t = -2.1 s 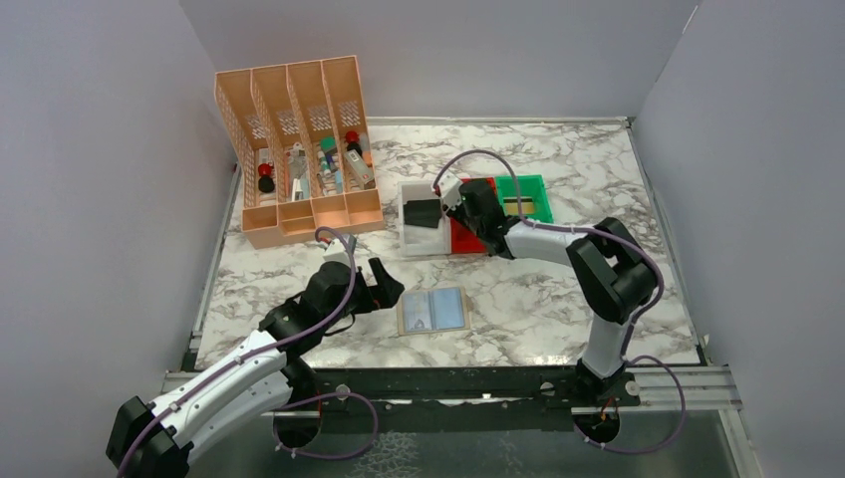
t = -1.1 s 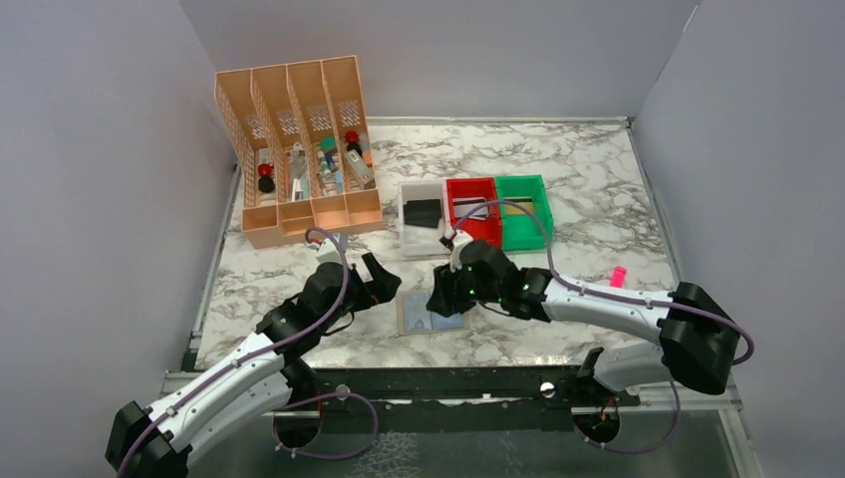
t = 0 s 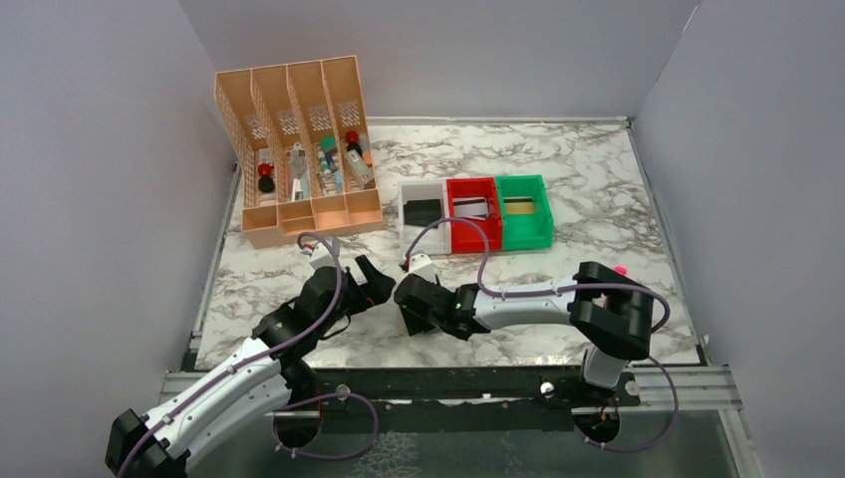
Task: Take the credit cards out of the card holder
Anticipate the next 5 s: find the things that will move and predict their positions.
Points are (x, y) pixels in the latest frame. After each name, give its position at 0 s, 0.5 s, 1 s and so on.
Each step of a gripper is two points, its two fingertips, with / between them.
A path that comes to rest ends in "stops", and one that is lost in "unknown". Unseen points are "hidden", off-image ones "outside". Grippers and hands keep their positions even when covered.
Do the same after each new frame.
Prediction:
robot's right gripper: (408, 319)/(427, 311) (413, 308)/(416, 307) (411, 308)/(420, 305) (403, 312)/(419, 304) (409, 305)/(411, 305) (411, 309)/(411, 309) (412, 300)/(417, 299) (400, 305)/(415, 296) (403, 302)/(410, 298) (409, 299)/(409, 299) (397, 302)/(408, 296)

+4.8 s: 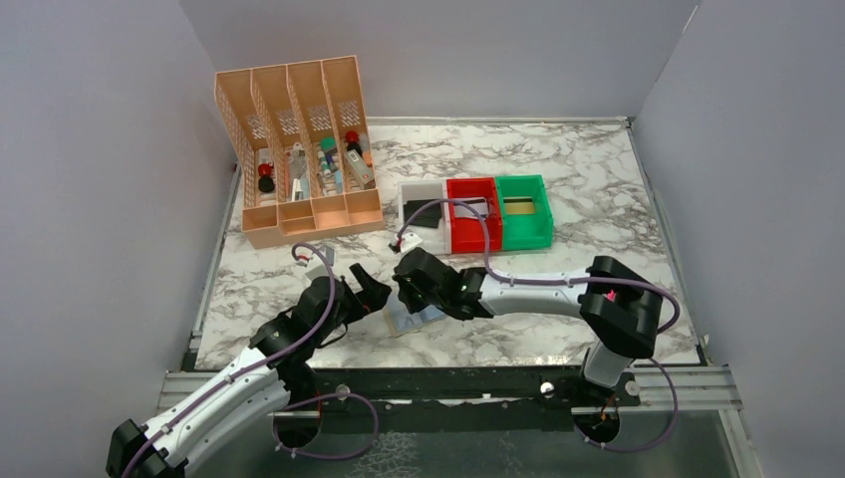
robot's left gripper: (360, 299)/(388, 288) (352, 302)/(380, 288) (346, 303)/(375, 289) (346, 302)/(375, 287) (341, 306)/(370, 290) (336, 307)/(364, 290) (336, 306)/(363, 289) (350, 300)/(378, 287) (376, 297)/(400, 286) (391, 293)/(409, 283) (401, 291)/(417, 281)
robot's right gripper: (401, 296)/(401, 296) (395, 314)/(414, 302) (391, 309)/(404, 302) (396, 306)/(397, 305) (387, 322)/(408, 308) (387, 320)/(407, 308) (387, 320)/(405, 309) (391, 313)/(406, 307) (397, 309)/(407, 307) (403, 307)/(413, 305) (407, 304)/(416, 303)

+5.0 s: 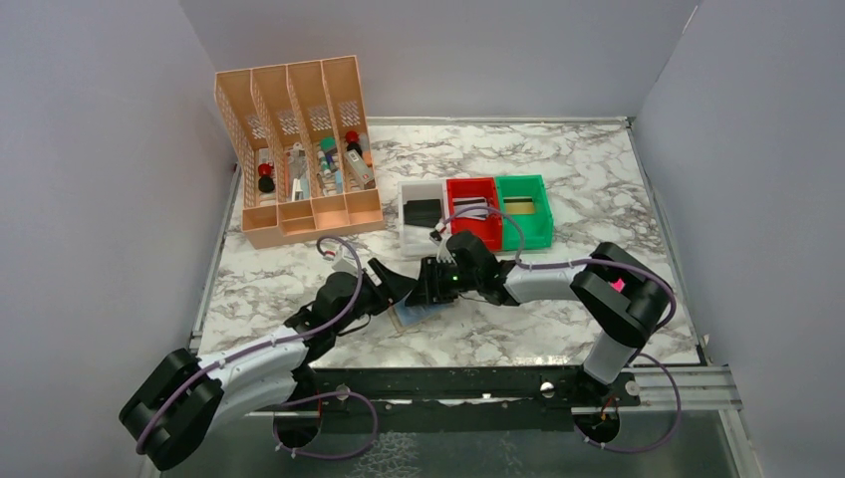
open card holder with blue sleeves: (420, 304) (422, 303) (423, 302) (428, 288) (433, 280) (435, 280) (436, 280) (436, 281) (436, 283) (434, 294) (434, 303)
grey card with black stripe: (407, 309) (409, 308) (410, 307) (415, 293) hidden (424, 283) (425, 283) (427, 283) (427, 284) (426, 294) (426, 301)
robot's left gripper: (401, 291)/(416, 281) (400, 294)/(413, 284) (402, 291)/(411, 285) (413, 284)/(413, 284) (445, 275)/(455, 273) (437, 277)/(455, 275) (402, 288)/(427, 283) (407, 286)/(431, 281) (417, 289)/(432, 286) (420, 296)/(425, 295) (405, 295)/(423, 292)
robot's right gripper: (406, 304)/(416, 303) (408, 304)/(418, 303) (409, 304)/(419, 303) (411, 299)/(426, 295) (458, 286)/(483, 282) (464, 287)/(476, 285) (434, 277)/(449, 272) (444, 283)/(460, 278) (443, 284)/(458, 281) (442, 300)/(455, 297) (447, 304)/(462, 300)

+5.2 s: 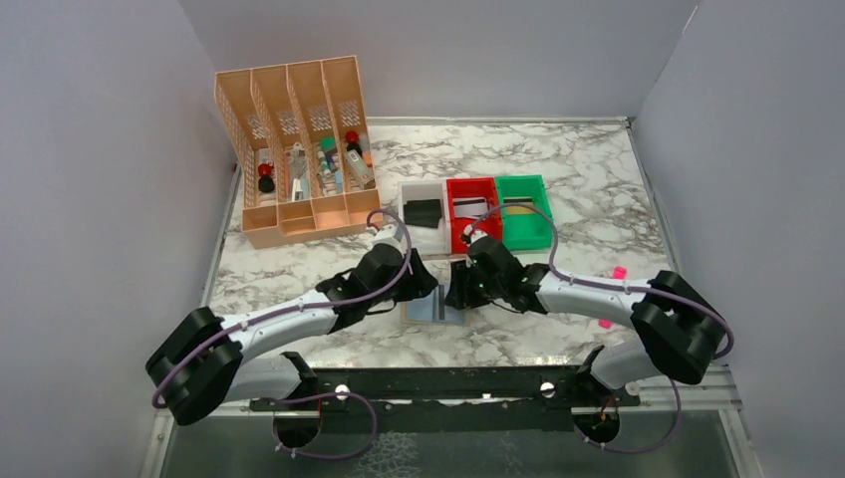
robot's left gripper: (420, 283)/(436, 281) (429, 298)/(441, 296) (433, 302)/(437, 301) (434, 300)/(435, 300) (430, 294)/(436, 292) (433, 294)/(436, 293) (433, 298)/(435, 297) stops

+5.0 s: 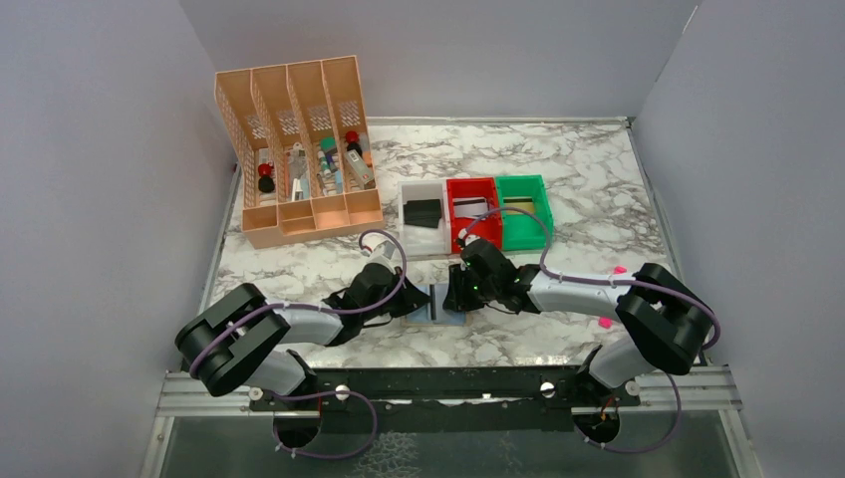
grey card with black stripe: (425, 302) (422, 302) (422, 302) (416, 301) (402, 296) (386, 294) (381, 293) (383, 290) (412, 281) (427, 284) (432, 282)
robot's left gripper: (429, 296)/(429, 296) (427, 300)/(430, 299) (431, 299)/(432, 299) (424, 297)/(424, 297) (409, 289)/(409, 289) (394, 295)/(394, 295) (381, 287)/(381, 287) (389, 286)/(389, 286) (410, 279)/(410, 279) (423, 281)/(423, 281) (430, 279)/(430, 279)
robot's right gripper: (446, 304)/(454, 303) (445, 303)/(452, 302) (444, 303)/(452, 302) (445, 303)/(452, 301) (446, 298)/(453, 296) (431, 296)/(438, 293) (421, 301)/(427, 299) (428, 285)/(445, 279) (459, 287)/(480, 285) (446, 289)/(454, 284) (443, 290)/(449, 285)

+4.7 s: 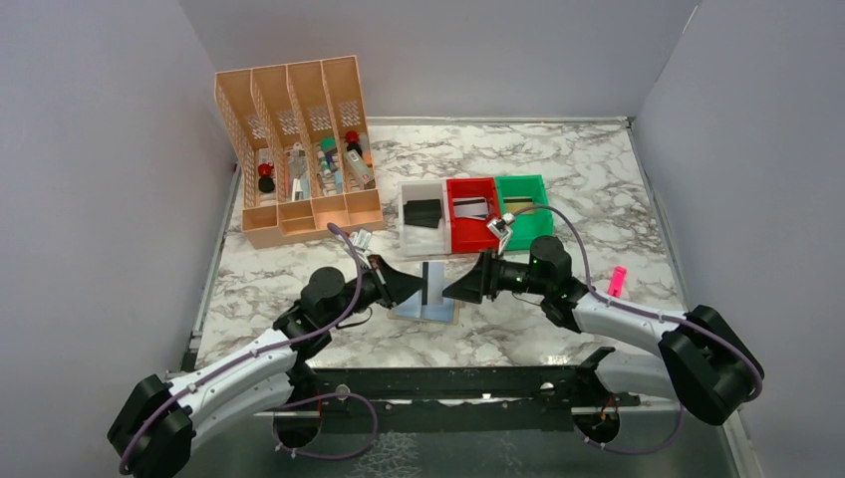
grey card with black stripe: (430, 283) (433, 281) (436, 280) (440, 280) (446, 280) (471, 242) (480, 218) hidden hidden hidden hidden
robot's left gripper: (426, 279)/(426, 279) (429, 276)/(429, 276) (432, 277)/(432, 277) (432, 279)/(432, 279) (421, 284)/(433, 285) (385, 280)/(415, 277) (375, 289)/(406, 286) (373, 290)/(404, 286) stops
robot's right gripper: (444, 292)/(451, 287) (443, 289)/(449, 284) (441, 283)/(442, 282) (443, 285)/(443, 285) (448, 286)/(448, 286) (475, 246)/(475, 246) (485, 221)/(485, 221) (474, 200)/(474, 200) (467, 198)/(467, 198) (474, 198)/(474, 198) (472, 205)/(474, 202)

